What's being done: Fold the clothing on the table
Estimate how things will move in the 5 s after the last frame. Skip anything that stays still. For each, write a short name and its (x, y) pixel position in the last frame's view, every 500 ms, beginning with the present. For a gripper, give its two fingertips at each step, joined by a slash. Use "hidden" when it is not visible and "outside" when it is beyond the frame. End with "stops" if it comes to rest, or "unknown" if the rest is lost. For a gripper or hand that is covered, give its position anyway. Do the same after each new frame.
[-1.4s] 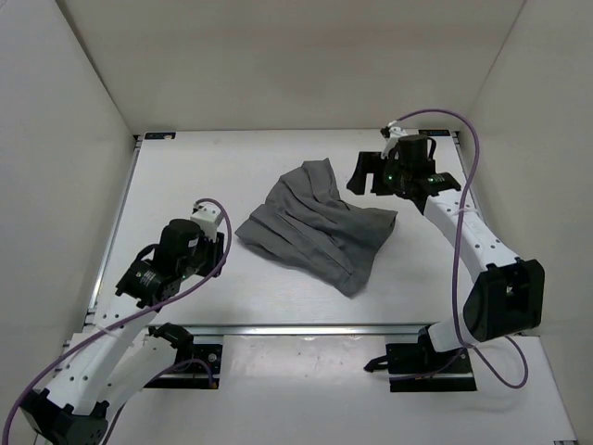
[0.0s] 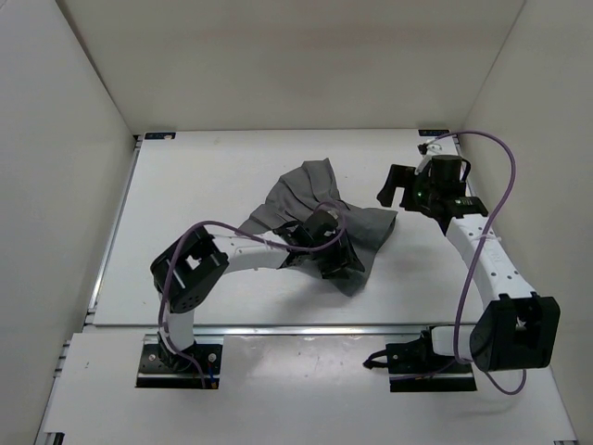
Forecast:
grey pleated skirt: (316, 227) (308, 223) (300, 219) (291, 215) (289, 215) (288, 214) (287, 214) (299, 208) (299, 208) (296, 193) (293, 171)
robot's left gripper: (346, 276)/(363, 268) (349, 282)/(364, 274) (348, 286)/(348, 286) (265, 271)/(265, 271) (225, 256)/(244, 257) (243, 253)/(263, 253) (248, 260)/(254, 260) (265, 223)/(265, 223) (259, 195)/(259, 195) (250, 202)/(250, 202) (225, 173)/(225, 173)
robot's right gripper: (379, 197)/(408, 200) (380, 198)/(410, 200) (381, 198)/(412, 200) (377, 200)/(406, 201) (365, 206)/(393, 205) (364, 209)/(392, 208) (363, 213)/(390, 213) (355, 237)/(358, 237) (337, 250)/(346, 257) (323, 253)/(332, 256) (349, 203)/(349, 203)

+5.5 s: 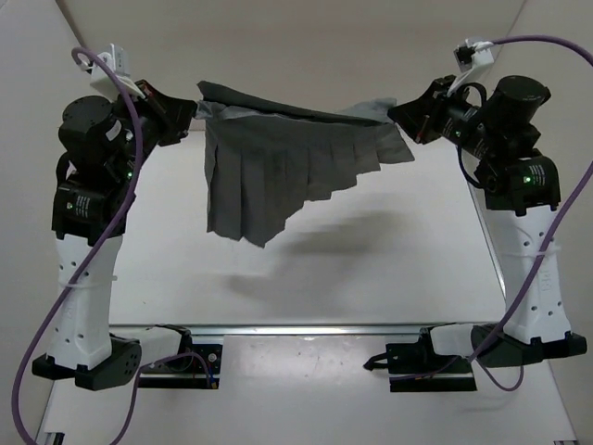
grey pleated skirt: (290, 159) (295, 164) (292, 179) (294, 196) (296, 213) (298, 227) (300, 239) (303, 249) (310, 249) (307, 242) (305, 237)
robot's left gripper: (200, 90)/(200, 90) (220, 99)/(220, 99) (226, 218)/(230, 216) (225, 269)/(240, 261) (231, 286)/(246, 279) (234, 277)/(234, 277) (227, 265)/(227, 265) (226, 258)/(226, 258) (238, 228)/(238, 228) (219, 225)/(233, 218) (229, 284)/(245, 270)
robot's right gripper: (387, 112)/(387, 112) (361, 110)/(361, 110) (353, 213)/(354, 213) (357, 257)/(372, 260) (345, 271)/(358, 274) (353, 274)/(353, 274) (362, 264)/(362, 264) (374, 270)/(374, 270) (371, 223)/(371, 223) (372, 206)/(392, 211) (376, 237)/(396, 244)

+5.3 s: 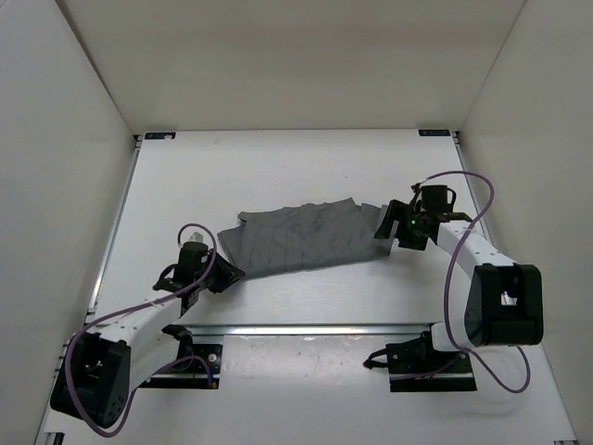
grey pleated skirt: (305, 237) (301, 236) (292, 231) (293, 222) (312, 224) (317, 230) (319, 230) stops
robot's left gripper: (239, 277)/(243, 272) (241, 272)/(241, 272) (214, 253)/(214, 253) (248, 176)/(248, 176) (320, 234)/(320, 234) (338, 225)/(338, 225) (347, 216)/(347, 216) (342, 266)/(342, 266) (344, 235)/(344, 235) (332, 244)/(346, 247) (300, 239)/(315, 239)
robot's right gripper: (376, 237)/(397, 244) (376, 251)/(389, 258) (362, 255)/(362, 255) (337, 257)/(337, 257) (344, 251)/(344, 251) (340, 251)/(340, 251) (343, 253)/(343, 253) (345, 254)/(345, 254) (346, 256)/(346, 256) (353, 254)/(357, 257) (361, 243)/(361, 243)

